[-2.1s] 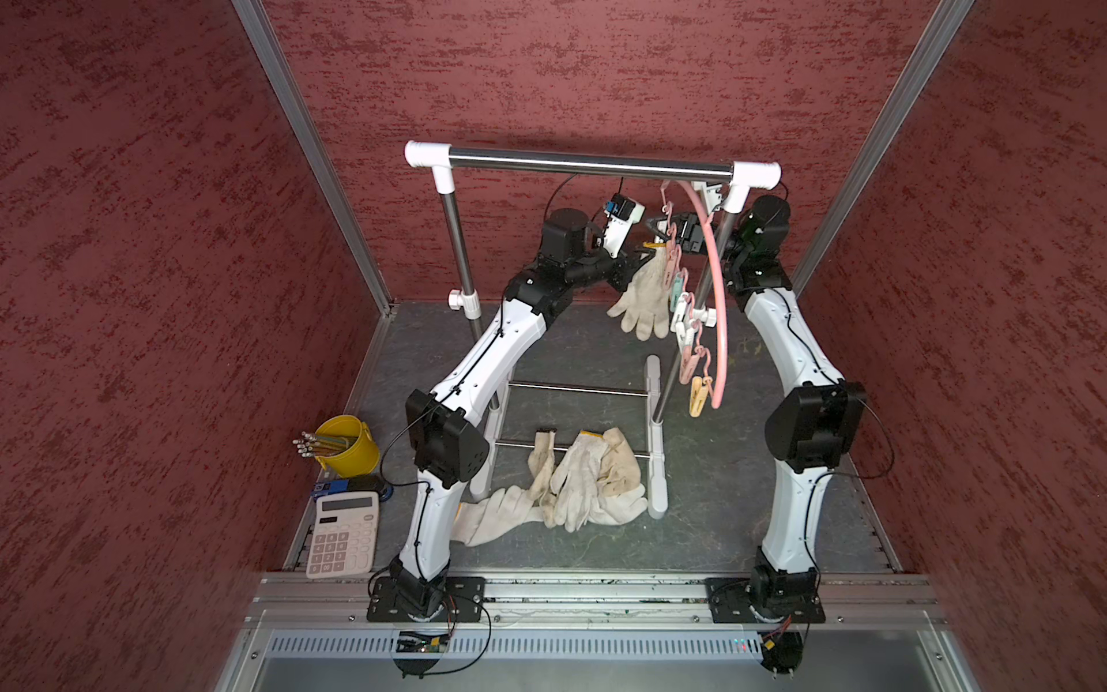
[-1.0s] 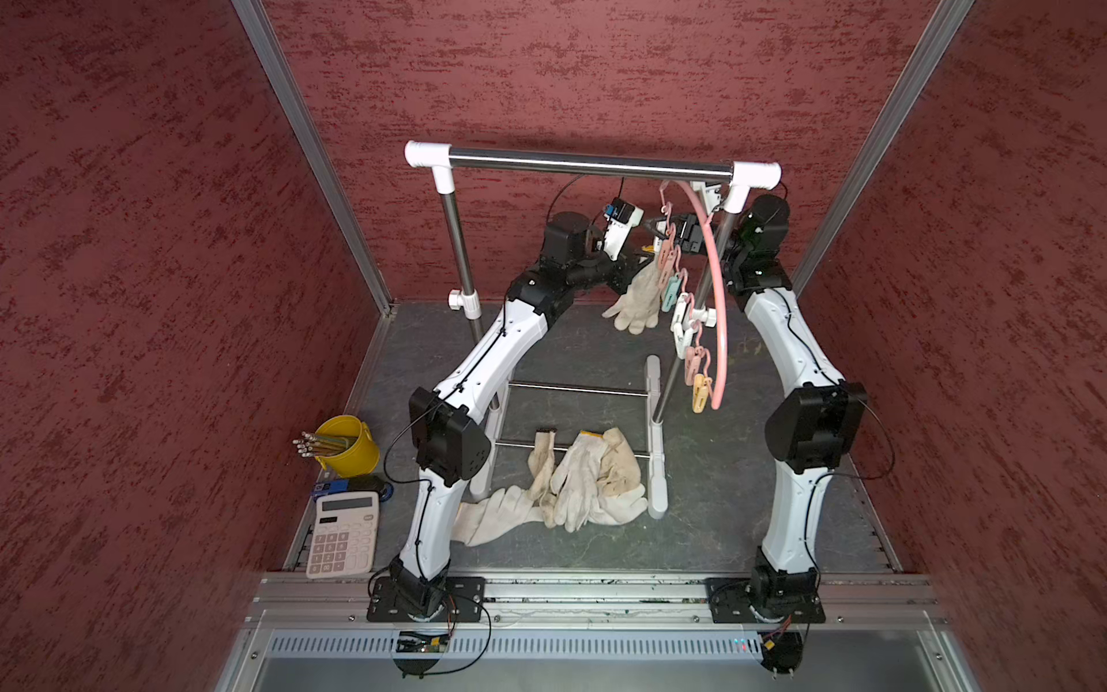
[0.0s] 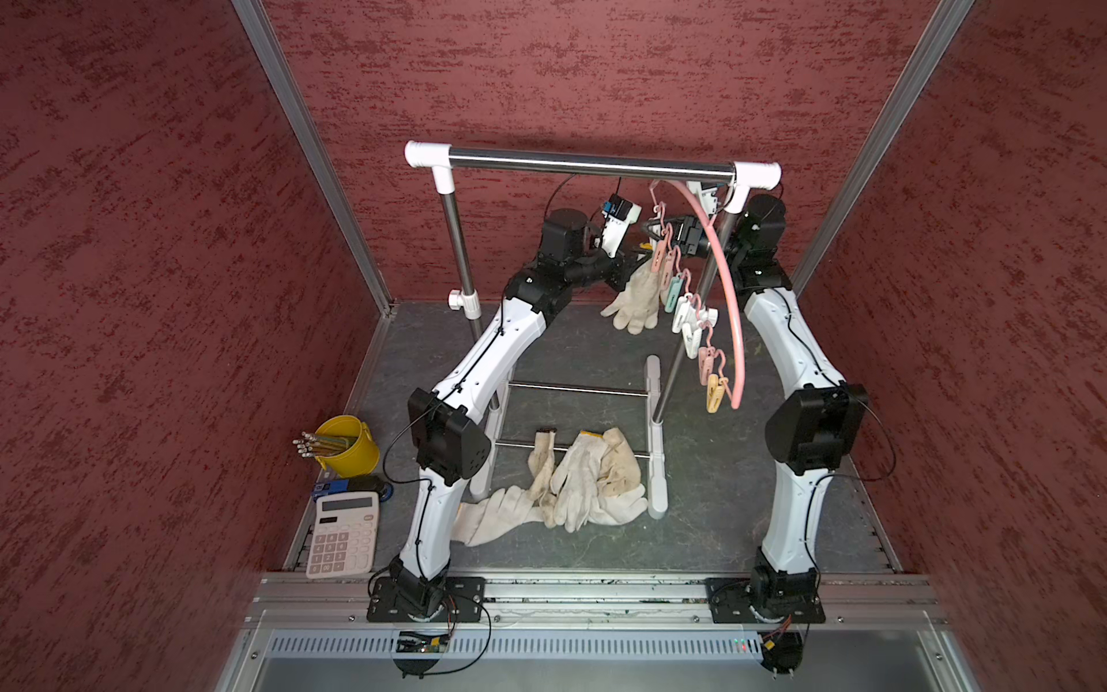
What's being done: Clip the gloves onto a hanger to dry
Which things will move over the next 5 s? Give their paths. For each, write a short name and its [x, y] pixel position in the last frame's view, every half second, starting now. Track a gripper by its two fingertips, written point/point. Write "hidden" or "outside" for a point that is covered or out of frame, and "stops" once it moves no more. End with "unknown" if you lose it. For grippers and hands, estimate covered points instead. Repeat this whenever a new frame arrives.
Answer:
white glove with yellow cuff: [638, 294] [635, 285] [661, 307] [687, 315] [708, 287] [669, 317] [664, 304] [659, 307] [655, 303] stops
stained white work glove: [543, 474] [543, 474] [543, 474] [543, 474] [543, 474] [543, 474] [543, 474] [548, 463] [573, 405] [610, 331] [638, 308]
pink clip hanger: [701, 292] [706, 299] [692, 309] [681, 315] [678, 310] [680, 318] [687, 313] [692, 317] [697, 315] [701, 311] [707, 311]
left gripper: [650, 253]/[652, 258] [637, 261]/[645, 272] [635, 298]/[644, 307] [623, 351]/[633, 358] [584, 444]/[594, 449] [547, 455]/[559, 458] [544, 450]/[557, 454] [552, 440]/[558, 442] [580, 377]/[584, 380] [625, 287]/[627, 292] [652, 256]/[654, 261]
right gripper: [650, 223]/[652, 232] [671, 221]/[671, 240] [720, 235]/[723, 257] [755, 273]/[761, 297] [750, 370]/[760, 392] [735, 386]/[747, 410] [731, 382]/[744, 406] [727, 377]/[741, 401] [733, 347]/[746, 371] [740, 293]/[753, 318] [733, 261]/[749, 285]

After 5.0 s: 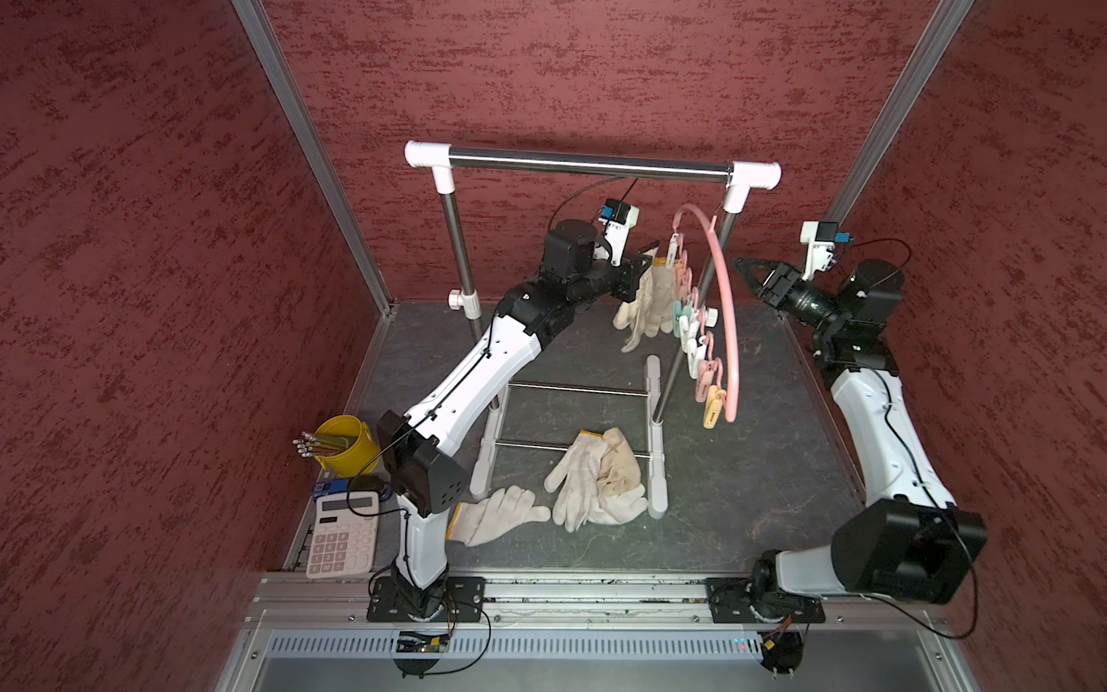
white glove with yellow cuff: [659, 296] [661, 299] [718, 322] [716, 315] stops
stained white work glove: [638, 308] [657, 301] [680, 298] stops
pink clip hanger: [707, 311] [685, 311] [659, 296] [662, 304] [671, 310] [668, 306] stops
left gripper: [652, 256]/[654, 261] [692, 254]/[694, 259] [695, 251]/[697, 256] stops
right gripper: [733, 261]/[749, 285] [728, 273]/[742, 298] [725, 277]/[739, 301] [716, 281]/[728, 305] [705, 279]/[714, 302] [700, 278]/[708, 298] [699, 276]/[706, 295] [699, 274]/[706, 291] [699, 273]/[706, 291] [702, 272]/[709, 291] [709, 271]/[714, 291]

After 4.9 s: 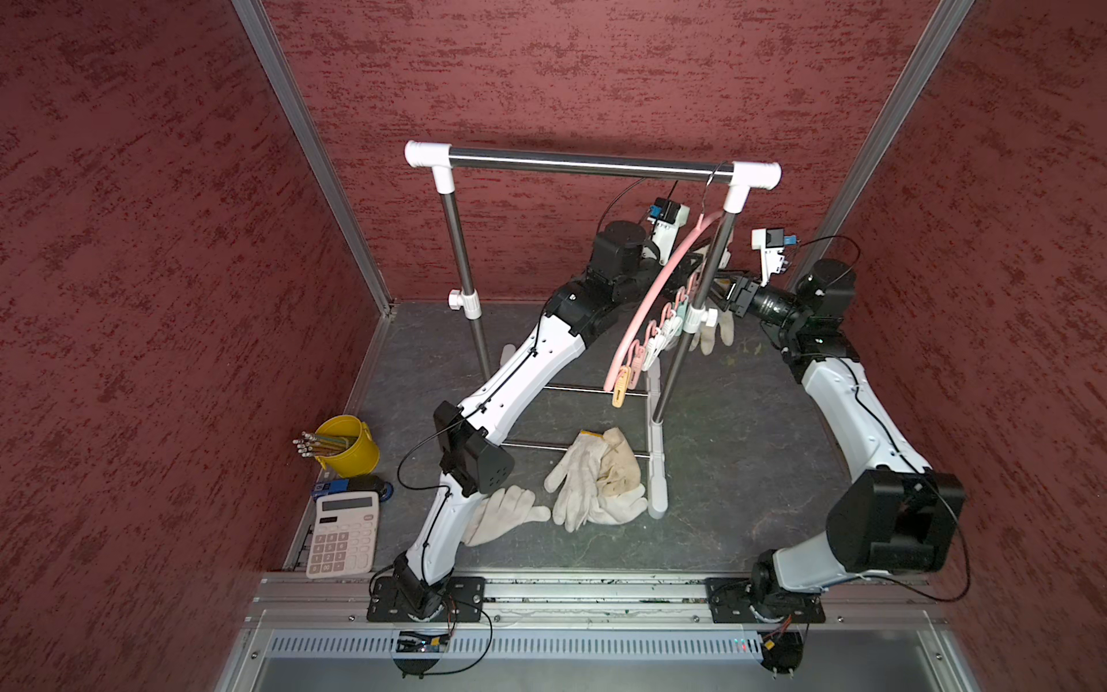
white glove with yellow cuff: [714, 313] [714, 311] [720, 304] [701, 289] [656, 266] [643, 275] stops
stained white work glove: [680, 299] [680, 299] [667, 312] [643, 326] [626, 327] [610, 328] [602, 324] [614, 327] [625, 333] [634, 353] [626, 357]
pink clip hanger: [664, 303] [662, 301] [665, 296] [663, 291] [664, 291] [657, 290] [636, 288] [633, 283] [635, 280] [654, 287] [662, 291]
left gripper: [704, 253]/[706, 258] [704, 253]/[706, 258] [691, 266]/[692, 271] [665, 282]/[667, 287] [646, 290]/[648, 295] [627, 291]/[628, 296] [621, 284]/[623, 290] [630, 288]/[631, 293] [639, 294]/[641, 299] [652, 311]/[653, 317] [644, 315]/[646, 320]
right gripper: [707, 272]/[713, 291] [713, 270]/[718, 291] [715, 264]/[720, 283] [702, 251]/[706, 269] [667, 238]/[669, 255] [643, 243]/[648, 258] [642, 244]/[645, 260] [643, 237]/[645, 254] [645, 232]/[647, 249] stops

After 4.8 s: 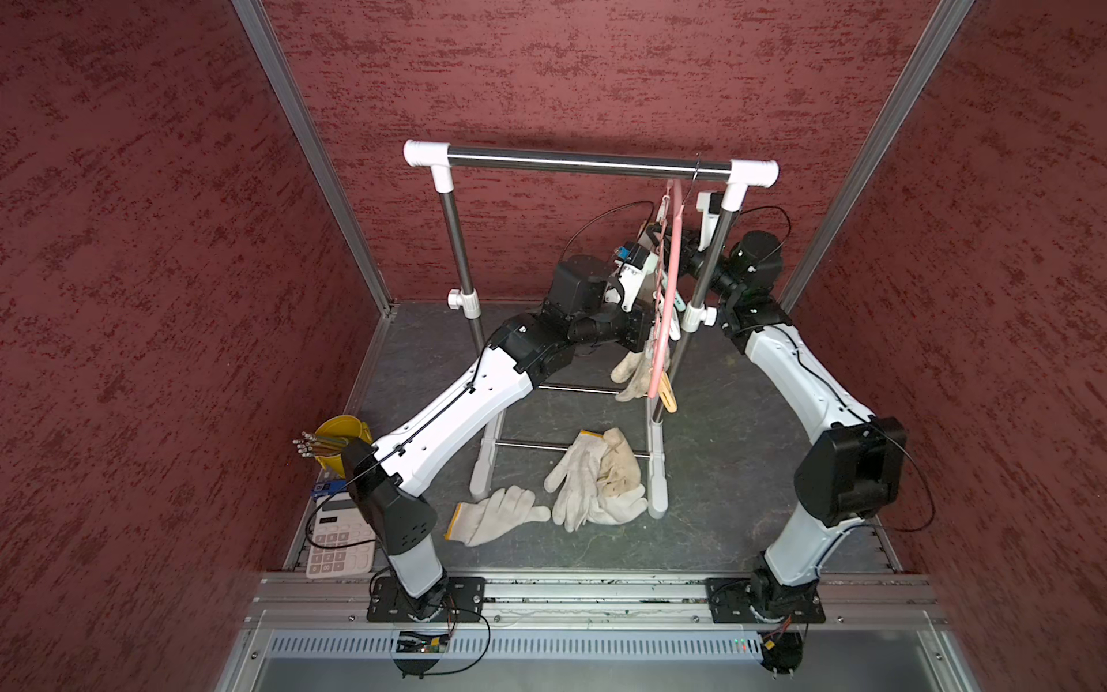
white glove with yellow cuff: [652, 273] [634, 280] [623, 287] stops
stained white work glove: [640, 365] [604, 346] [584, 330] [603, 328] [609, 336] [611, 337] [611, 329] [612, 324] [610, 324] [609, 325] [610, 332]
left gripper: [659, 322]/[661, 327] [622, 305]/[624, 311] [599, 291]/[601, 296] [616, 290]/[616, 295] [623, 300]/[623, 305] stops
right gripper: [657, 230]/[659, 247] [643, 239]/[648, 256] [630, 248]/[638, 265] [627, 255]/[634, 269] stops

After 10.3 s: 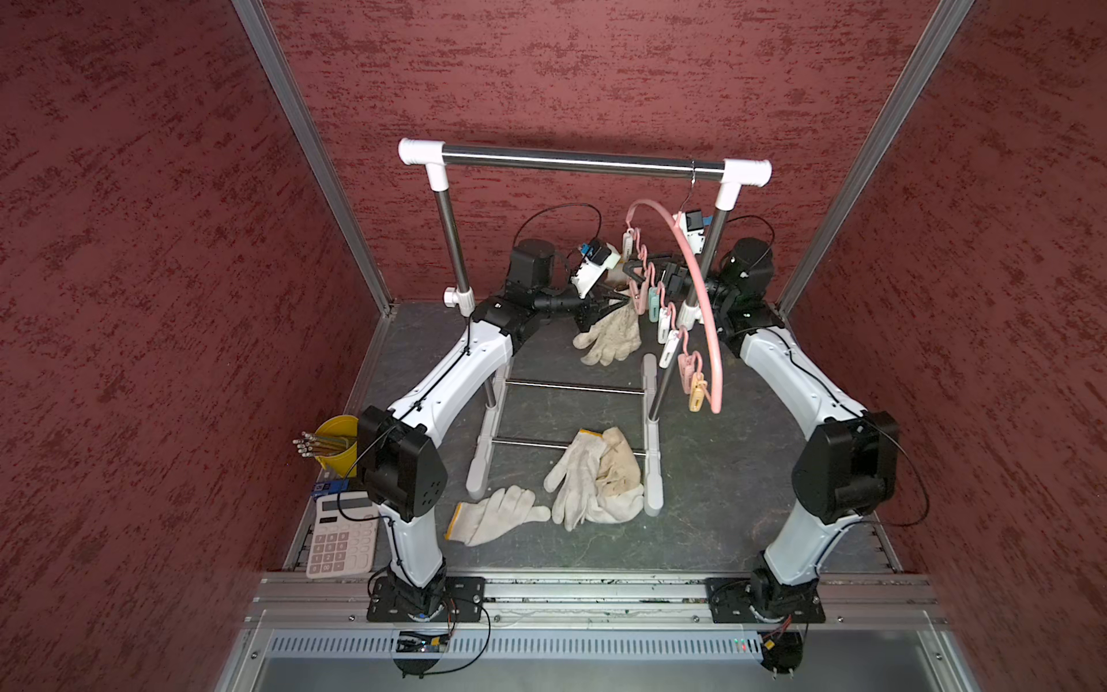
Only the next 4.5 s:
white glove with yellow cuff: [621, 296] [639, 284] [745, 281] [721, 309] [657, 313] [618, 324] [597, 317] [607, 336] [609, 319] [624, 324]
stained white work glove: [611, 332] [648, 309] [713, 310] [701, 326] [664, 334] [633, 335] [614, 326] [628, 343] [625, 327] [638, 334]
pink clip hanger: [678, 301] [687, 297] [674, 283] [661, 294] [680, 317] [713, 311] [715, 296] [723, 302] stops
left gripper: [630, 296]/[630, 303] [612, 286]/[618, 296] [595, 291]/[603, 298] [569, 314]/[580, 320] [571, 317]/[581, 324] [556, 350]/[567, 357] [576, 439]/[586, 445] [582, 439]/[591, 445] [580, 422]/[584, 433] [590, 415]/[592, 429]
right gripper: [628, 266]/[633, 280] [661, 252]/[665, 273] [719, 250]/[718, 274] [714, 258]/[717, 280] [713, 272]/[720, 292] [759, 311]/[763, 336] [747, 368]/[756, 392] [748, 374]/[758, 398] stops

